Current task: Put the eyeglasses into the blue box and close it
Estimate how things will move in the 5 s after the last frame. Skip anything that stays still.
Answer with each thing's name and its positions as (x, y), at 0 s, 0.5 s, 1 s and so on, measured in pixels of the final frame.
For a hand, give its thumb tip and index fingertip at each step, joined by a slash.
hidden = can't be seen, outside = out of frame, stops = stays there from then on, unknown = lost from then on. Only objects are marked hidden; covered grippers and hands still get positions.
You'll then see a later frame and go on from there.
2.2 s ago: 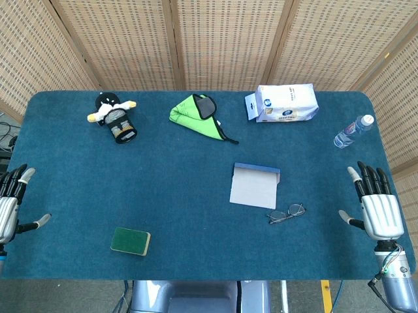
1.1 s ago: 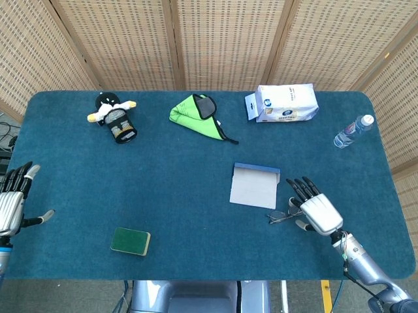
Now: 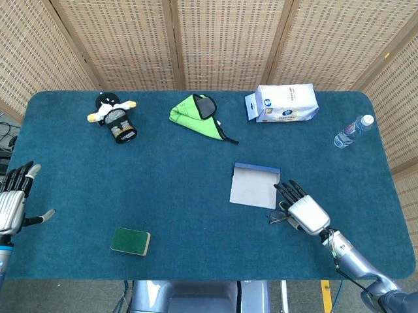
thin-framed eyeglasses: (287, 214) (287, 214) (285, 213) (286, 213) (284, 209) (278, 204) (269, 196) (260, 185) (259, 179) stops
right robot hand: (288, 219)/(280, 205) (287, 218)/(279, 205) (285, 217)/(278, 205) (286, 216)/(280, 205) (284, 212)/(278, 202) (278, 206)/(272, 195) (271, 197)/(264, 186) (261, 186)/(254, 174) (260, 181)/(253, 170) (260, 180)/(254, 167) (259, 180)/(252, 165)

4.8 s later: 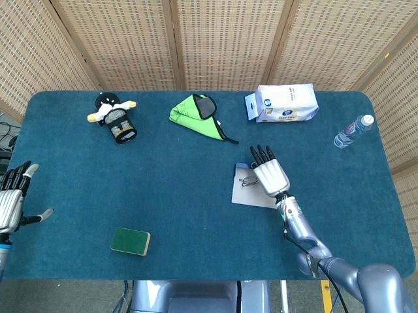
blue box with white lining: (257, 186) (257, 185) (257, 185) (257, 185) (257, 185) (257, 185) (257, 184) (257, 178) (257, 174) (256, 177) (252, 187)
right robot hand: (260, 180)/(252, 166) (259, 179)/(251, 164) (257, 189)/(244, 156) (254, 204)/(245, 184) (250, 206)/(239, 190) (251, 205)/(240, 189) (251, 203)/(241, 187) (251, 196)/(243, 181) (253, 190)/(247, 176) (255, 193)/(250, 179) (253, 202)/(248, 188)

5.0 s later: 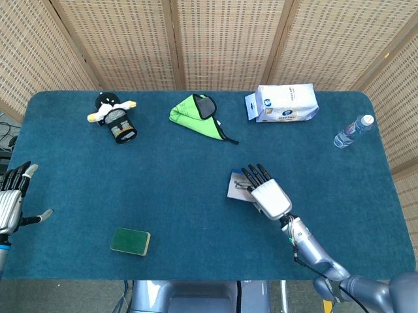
thin-framed eyeglasses: (253, 187) (250, 199) (254, 196) (253, 192) (250, 186) (250, 179) (250, 179) hidden hidden hidden hidden
blue box with white lining: (252, 187) (251, 204) (255, 203) (253, 196) (250, 188) (250, 180) stops
right robot hand: (253, 203)/(248, 188) (257, 220)/(249, 207) (262, 217)/(253, 203) (260, 209)/(252, 195) (255, 198)/(248, 185) (255, 191)/(248, 176) (253, 185)/(241, 166) (252, 183)/(241, 164) (251, 182)/(240, 163) (252, 181)/(241, 160) (256, 187)/(241, 157)

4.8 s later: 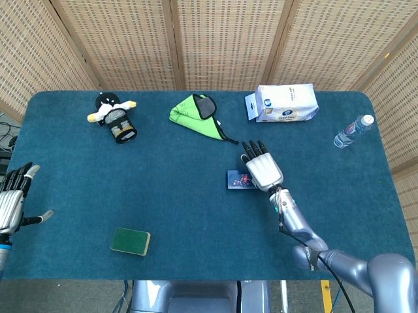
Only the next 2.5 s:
right robot hand: (253, 182)/(242, 156) (259, 194)/(240, 158) (262, 199)/(244, 166) (255, 195)/(245, 165) (255, 195)/(243, 164) (264, 193)/(252, 153)

